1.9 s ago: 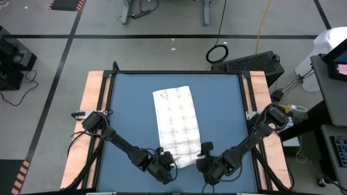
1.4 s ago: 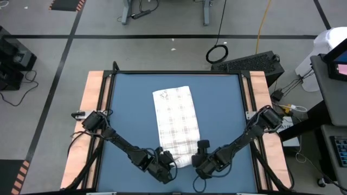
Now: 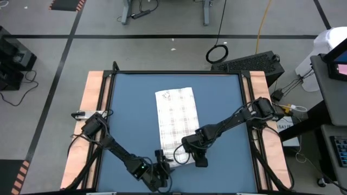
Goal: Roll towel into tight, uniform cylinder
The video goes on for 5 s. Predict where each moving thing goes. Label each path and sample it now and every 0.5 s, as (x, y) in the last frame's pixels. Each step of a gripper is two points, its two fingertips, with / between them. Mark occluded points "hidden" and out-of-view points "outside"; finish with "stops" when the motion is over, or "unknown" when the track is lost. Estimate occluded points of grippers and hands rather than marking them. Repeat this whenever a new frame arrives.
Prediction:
robot's left gripper: (173, 161)/(174, 170) (174, 164)/(175, 165) (173, 163)/(173, 164) (172, 163)/(172, 164) (172, 162)/(172, 163) (172, 162)/(172, 163) (174, 154)/(175, 158) (172, 157)/(173, 166) (171, 159)/(172, 169) (174, 163)/(174, 165) (174, 164)/(175, 166)
robot's right gripper: (196, 158)/(196, 157) (197, 157)/(196, 152) (203, 165)/(202, 155) (198, 168)/(197, 157) (197, 165)/(196, 155) (196, 160)/(195, 150) (197, 158)/(196, 151) (195, 163)/(195, 161) (194, 162)/(194, 160) (195, 163)/(194, 160) (197, 168)/(197, 160)

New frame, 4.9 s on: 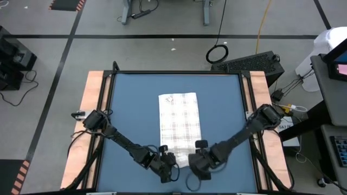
robot's left gripper: (174, 164)/(174, 166) (175, 161)/(175, 163) (175, 160)/(175, 162) (175, 159)/(176, 161) (176, 154)/(176, 162) (169, 160)/(169, 172) (168, 163)/(168, 175) (168, 158)/(169, 168) (169, 163)/(170, 165) stops
robot's right gripper: (197, 165)/(196, 158) (198, 171)/(198, 161) (196, 165)/(196, 155) (194, 161)/(194, 152) (195, 160)/(195, 157) (191, 167)/(191, 165) (191, 169)/(191, 166) (190, 170)/(191, 168) (196, 173)/(197, 164) (197, 174)/(197, 165) (199, 172)/(200, 163)

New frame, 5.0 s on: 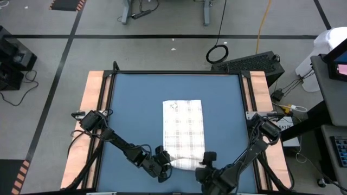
robot's left gripper: (170, 164)/(171, 167) (170, 164)/(171, 168) (172, 157)/(172, 170) (171, 159)/(171, 171) (171, 163)/(170, 170) (170, 160)/(170, 162) (170, 159)/(170, 161) (170, 158)/(171, 162) (169, 160)/(169, 171) (170, 158)/(171, 169) (170, 153)/(170, 163)
robot's right gripper: (199, 171)/(200, 162) (198, 168)/(198, 163) (198, 168)/(198, 164) (195, 166)/(195, 162) (195, 165)/(195, 161) (201, 170)/(200, 161) (197, 167)/(198, 158) (196, 164)/(196, 155) (195, 160)/(195, 157) stops

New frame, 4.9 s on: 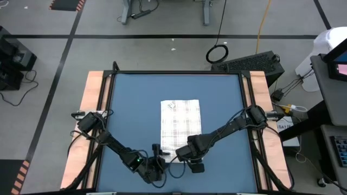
white plaid towel: (181, 131) (182, 131) (182, 130) (182, 130) (181, 129) (181, 129) (181, 129) (181, 129) (182, 128) (182, 126) (183, 123)
robot's left gripper: (170, 154)/(170, 164) (170, 154)/(171, 158) (169, 156)/(170, 159) (170, 155)/(170, 158) (170, 154)/(171, 157) (165, 150)/(165, 161) (166, 153)/(165, 165) (167, 149)/(167, 158) (167, 151)/(167, 153) (167, 150)/(167, 152) (166, 145)/(166, 147)
robot's right gripper: (193, 160)/(193, 157) (197, 164)/(197, 156) (195, 166)/(196, 157) (194, 161)/(195, 152) (193, 157)/(193, 148) (191, 155)/(191, 150) (191, 155)/(191, 151) (191, 155)/(191, 151) (192, 155)/(192, 148) (197, 160)/(197, 152) (194, 152)/(195, 144)

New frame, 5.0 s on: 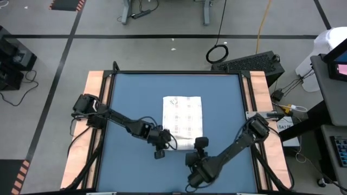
white plaid towel: (183, 123) (182, 123) (181, 122) (180, 122) (178, 122) (177, 123) (176, 125) (176, 124) (176, 124) (176, 123) (174, 128)
robot's left gripper: (166, 145)/(166, 147) (166, 145)/(166, 147) (166, 140)/(166, 147) (165, 143)/(164, 156) (165, 141)/(165, 153) (164, 138)/(164, 148) (164, 145)/(163, 147) (163, 144)/(163, 147) (163, 144)/(162, 146) (164, 142)/(163, 147) (152, 131)/(151, 142)
robot's right gripper: (194, 152)/(195, 144) (192, 149)/(193, 142) (189, 147)/(190, 140) (187, 147)/(188, 142) (184, 146)/(184, 142) (185, 148)/(184, 144) (187, 147)/(187, 138) (189, 153)/(189, 144) (186, 147)/(186, 138) (185, 146)/(185, 141) (181, 151)/(182, 148)

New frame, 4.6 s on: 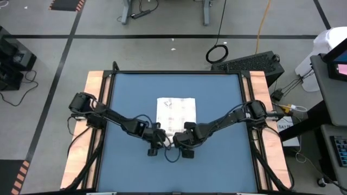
white plaid towel: (176, 123) (173, 129) (172, 131) (172, 132) (172, 132) (172, 131) (171, 131) (170, 131) (172, 129) stops
robot's left gripper: (163, 140)/(162, 147) (153, 135)/(152, 146) (154, 150)/(152, 162) (158, 150)/(157, 160) (159, 145)/(159, 155) (157, 149)/(157, 151) (155, 148)/(155, 152) (155, 147)/(155, 150) (159, 144)/(159, 148) (159, 140)/(158, 152) (159, 138)/(159, 151)
robot's right gripper: (184, 146)/(185, 142) (181, 152)/(181, 149) (182, 154)/(182, 152) (182, 152)/(182, 150) (182, 153)/(182, 150) (184, 149)/(184, 141) (185, 153)/(185, 144) (181, 150)/(181, 142) (183, 151)/(184, 143) (183, 150)/(184, 145) (183, 147)/(183, 143)

